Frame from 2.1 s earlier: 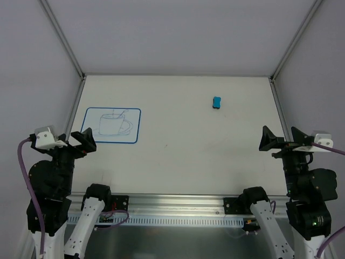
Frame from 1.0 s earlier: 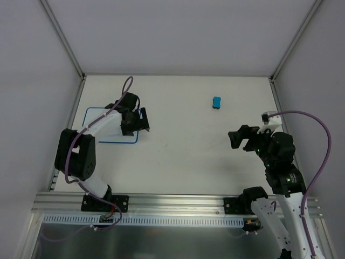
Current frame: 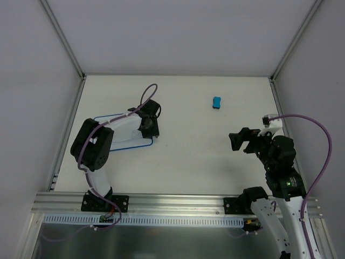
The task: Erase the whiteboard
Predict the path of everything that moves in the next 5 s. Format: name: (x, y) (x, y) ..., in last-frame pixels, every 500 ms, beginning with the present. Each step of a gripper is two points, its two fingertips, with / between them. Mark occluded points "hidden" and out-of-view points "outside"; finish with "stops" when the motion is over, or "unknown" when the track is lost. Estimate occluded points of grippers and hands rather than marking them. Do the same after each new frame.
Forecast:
blue-framed whiteboard: (122, 131) (157, 146) (165, 149) stops
blue bone-shaped eraser: (217, 103) (217, 103) (217, 103) (217, 103) (217, 103) (217, 103) (217, 103) (217, 103) (214, 103) (194, 106) (166, 129)
robot's left gripper: (152, 138)/(157, 137) (191, 147)/(194, 147) (190, 142)/(205, 143) (147, 119)/(165, 115) (109, 121)/(130, 118) (103, 128)/(124, 125) (102, 128)/(123, 125) (102, 128)/(123, 125) (102, 128)/(123, 125) (107, 132)/(127, 128) (121, 147)/(131, 143)
robot's right gripper: (230, 134)/(248, 133) (231, 133)/(250, 132) (229, 132)/(247, 133) (217, 109)/(233, 111) (210, 96)/(225, 98) (211, 98)/(222, 99) (212, 99)/(220, 100) (213, 101)/(219, 102) (214, 102)/(218, 103) (192, 105)/(196, 104) (163, 130)/(166, 128)

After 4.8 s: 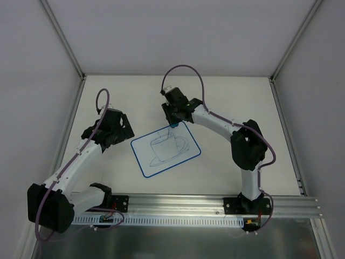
blue bone-shaped eraser: (172, 121) (159, 137) (160, 137) (171, 134) (173, 130) (158, 135) (177, 131) (174, 132) (164, 136) (178, 136) (181, 140)
robot's left gripper: (113, 140)/(130, 134) (124, 149)/(131, 146) (130, 147)/(131, 146) (132, 144)/(132, 144) stops
robot's right gripper: (170, 120)/(174, 119) (156, 136)/(160, 134) (152, 141)/(155, 139) (169, 133)/(173, 132) (173, 129)/(178, 128) (155, 135)/(159, 134) (172, 132)/(176, 131) (175, 130)/(179, 129) (161, 137)/(165, 136) (172, 137)/(176, 136) (185, 138)/(189, 138)

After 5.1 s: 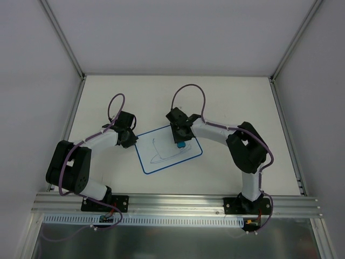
blue bone-shaped eraser: (180, 141) (184, 145) (184, 149) (191, 147) (191, 148) (164, 154) (175, 150) (181, 142) (163, 139) (160, 141) (161, 147)
robot's right gripper: (177, 141)/(182, 140) (182, 144)/(186, 144) (185, 147)/(189, 146) (170, 154)/(174, 152) (193, 146)/(197, 146) (156, 155)/(160, 154) (178, 148)/(182, 147) (178, 138)/(182, 138) (161, 139)/(165, 139) (155, 141)/(159, 140) (159, 147)/(163, 146)

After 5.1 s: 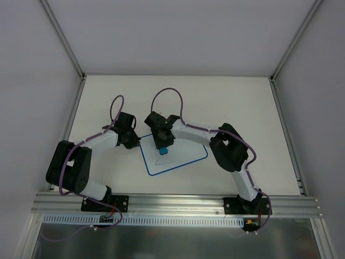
blue-framed whiteboard: (172, 149) (173, 150) (174, 150) (173, 151) (173, 151) (173, 151) (172, 151) (172, 151) (173, 151) (184, 144) (184, 145)
blue bone-shaped eraser: (162, 148) (168, 155) (175, 156) (157, 162) (158, 162) (179, 154) (160, 158) (153, 161) (158, 163) (175, 156) (173, 156)
robot's right gripper: (160, 149)/(164, 147) (166, 155)/(170, 154) (172, 156)/(176, 155) (154, 163)/(158, 161) (154, 162)/(158, 160) (179, 153)/(184, 152) (157, 157)/(161, 156) (149, 161)/(153, 159) (156, 162)/(160, 160) (174, 155)/(178, 154) (170, 156)/(176, 154)

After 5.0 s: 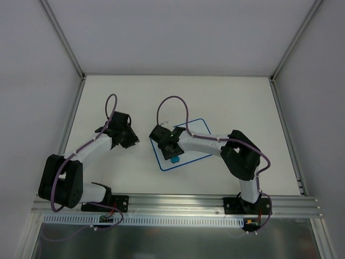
blue bone-shaped eraser: (173, 156) (173, 155) (173, 155) (173, 156) (171, 156) (168, 142) (167, 133) (170, 142) (159, 152) (161, 157) (160, 151)
robot's left gripper: (135, 143)/(139, 140) (144, 149)/(158, 143) (161, 149)/(174, 147) (166, 152)/(178, 151) (169, 155)/(174, 155) (165, 141)/(170, 141) (164, 133)/(169, 133) (168, 142)/(173, 143) (153, 153)/(159, 154) (159, 156)/(164, 157) (166, 154)/(171, 155)
robot's right gripper: (169, 156)/(176, 154) (185, 141)/(197, 139) (214, 138)/(221, 139) (213, 141)/(214, 141) (213, 143)/(213, 143) stops

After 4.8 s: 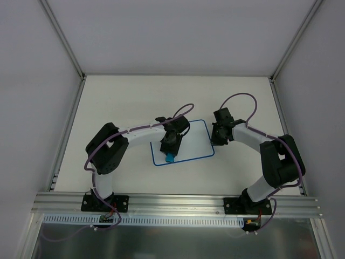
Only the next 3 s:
blue bone-shaped eraser: (171, 156) (139, 142) (119, 131) (115, 127) stops
robot's left gripper: (169, 155)/(174, 156) (135, 140)/(140, 139) (113, 128)/(118, 125) (108, 130)/(122, 123) (88, 109)/(108, 101) (62, 122)/(89, 119) (59, 127)/(86, 123)
robot's right gripper: (212, 144)/(212, 144) (210, 137)/(225, 140) (227, 127)/(245, 131) (234, 128)/(254, 131) (258, 121)/(282, 124) (281, 128)/(309, 132) (282, 129)/(310, 133)

